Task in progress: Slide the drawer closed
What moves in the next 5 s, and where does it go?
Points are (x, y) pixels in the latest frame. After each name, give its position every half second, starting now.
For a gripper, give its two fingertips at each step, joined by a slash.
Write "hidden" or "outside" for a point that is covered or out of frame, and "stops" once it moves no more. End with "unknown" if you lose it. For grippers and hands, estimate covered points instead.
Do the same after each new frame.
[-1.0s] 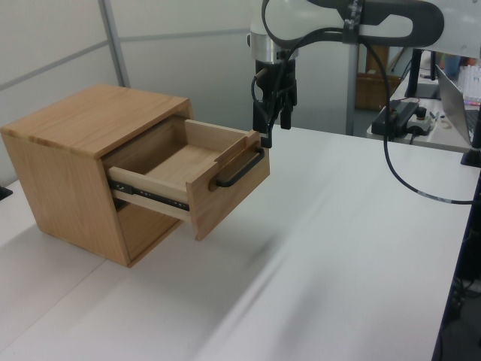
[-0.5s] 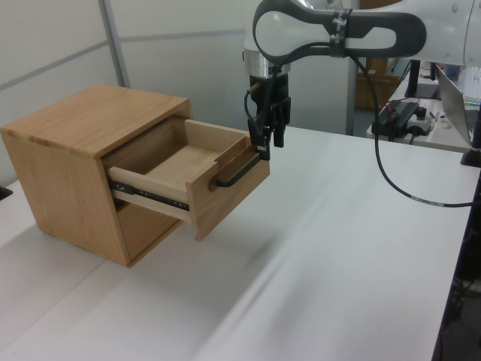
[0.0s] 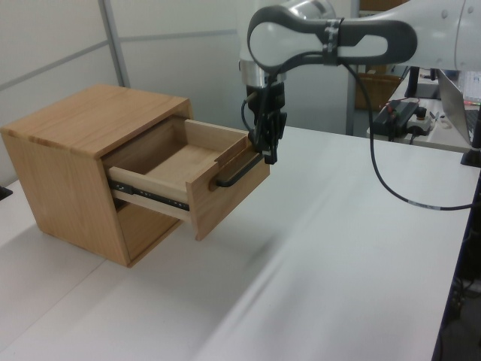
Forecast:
wooden drawer with black handle: (189, 170) (186, 169) (168, 163) (144, 156) (126, 150) (118, 148) stops
gripper: (272, 161)/(269, 164) (256, 182)/(256, 183) (230, 179)/(230, 180) (200, 175)/(200, 175) (176, 163)/(176, 163) (164, 160)/(164, 160) (162, 159)/(162, 159) (195, 158)/(195, 158) (232, 149)/(227, 153) (252, 139)/(235, 153) (260, 134)/(238, 153)

